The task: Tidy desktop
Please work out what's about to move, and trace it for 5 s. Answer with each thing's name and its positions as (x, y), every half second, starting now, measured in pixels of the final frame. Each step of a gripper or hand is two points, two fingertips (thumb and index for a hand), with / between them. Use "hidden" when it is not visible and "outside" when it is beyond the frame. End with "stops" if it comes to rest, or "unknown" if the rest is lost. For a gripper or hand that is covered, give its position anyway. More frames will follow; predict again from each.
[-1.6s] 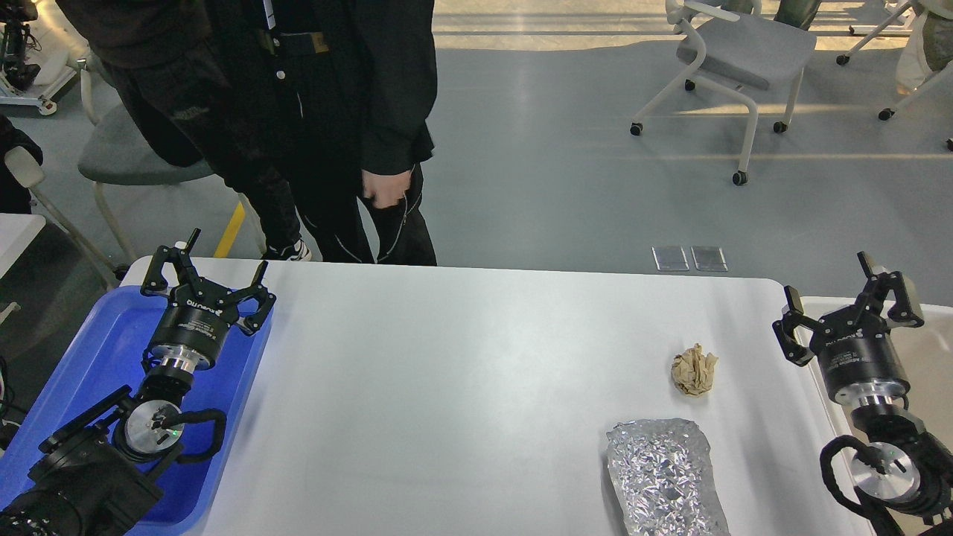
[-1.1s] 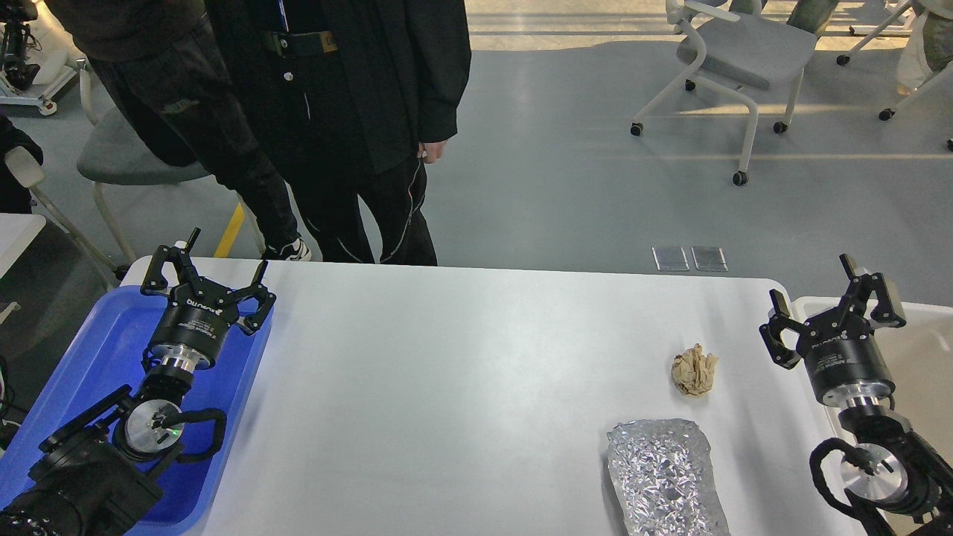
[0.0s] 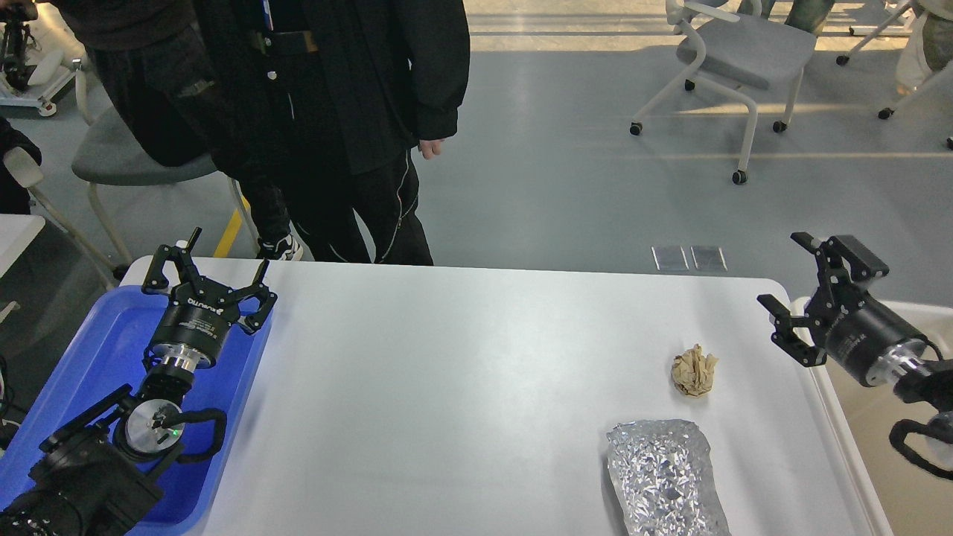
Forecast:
crinkled aluminum foil tray: (666, 487) (666, 487) (666, 487) (666, 487) (666, 487) (666, 487) (666, 487) (670, 484) (691, 460) (722, 406) (746, 359)
bystander's hand: (421, 150)/(427, 158) outside outside outside outside outside outside outside (406, 190)/(415, 197) (381, 181)/(390, 187) (360, 183)/(369, 191)
robot's right gripper: (808, 231)/(772, 285) (756, 256)/(762, 306) (711, 364)/(752, 384) (721, 411)/(770, 419) (697, 427)/(753, 433) (665, 459)/(717, 459) (676, 477)/(701, 477) (698, 480)/(698, 480) (715, 454)/(715, 454) (750, 389)/(750, 389) (780, 345)/(780, 345)

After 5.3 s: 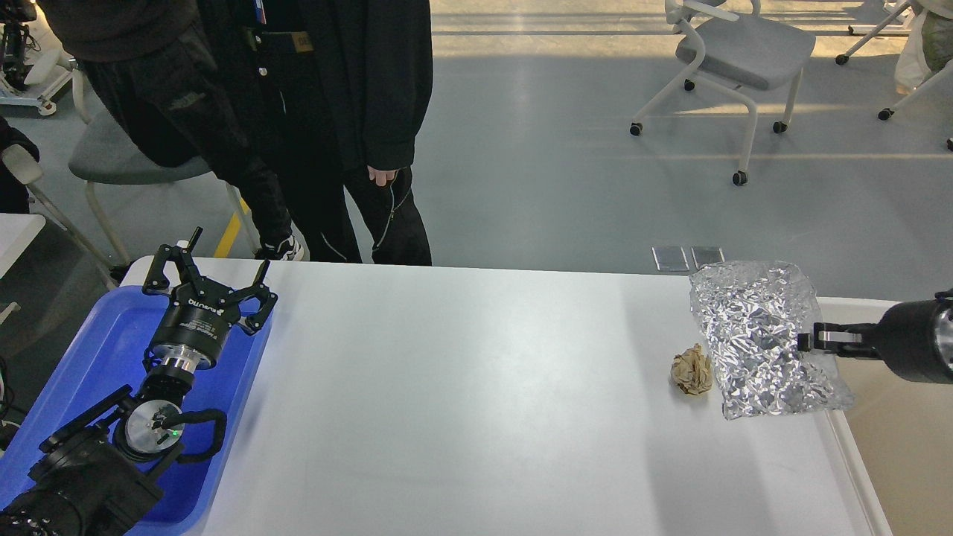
crinkled aluminum foil tray: (765, 338) (782, 315) (831, 282) (895, 291) (936, 340) (946, 381) (936, 393) (928, 400) (895, 436) hidden hidden
bystander's hand: (371, 179)/(380, 185) (369, 179)/(378, 185) (372, 180)/(381, 187) (368, 177)/(378, 184) (369, 169)/(380, 177) (368, 167)/(376, 174) (370, 164)/(381, 172) (382, 169)/(388, 177) (404, 171)/(412, 178) (418, 172)/(424, 181) (408, 174)/(407, 180)
robot's right gripper: (788, 326)/(788, 326) (801, 306)/(801, 306) (857, 283)/(857, 283) (925, 310)/(925, 310) outside outside outside outside outside outside outside

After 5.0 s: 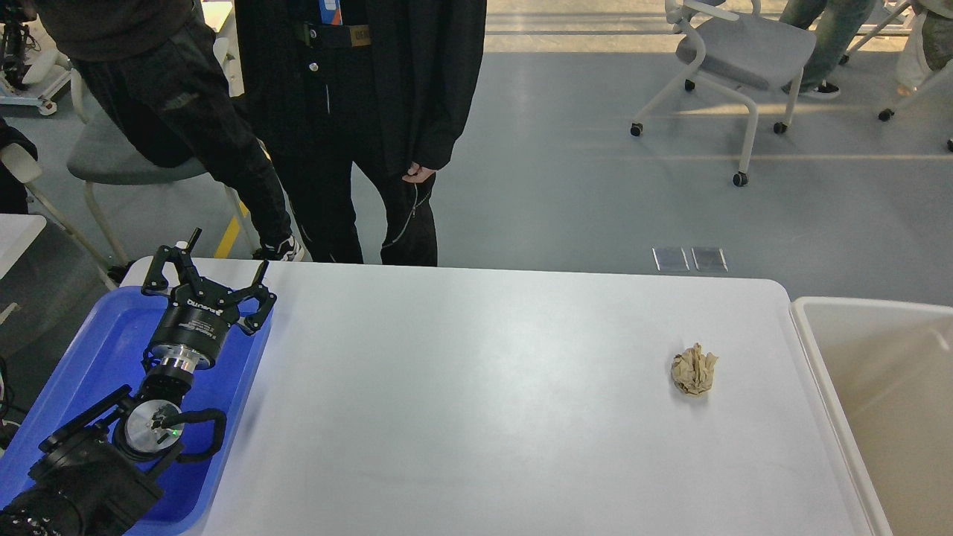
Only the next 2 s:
robot's right gripper: outside outside/(937, 325) (876, 238)/(811, 275) (842, 244)/(776, 275) unknown

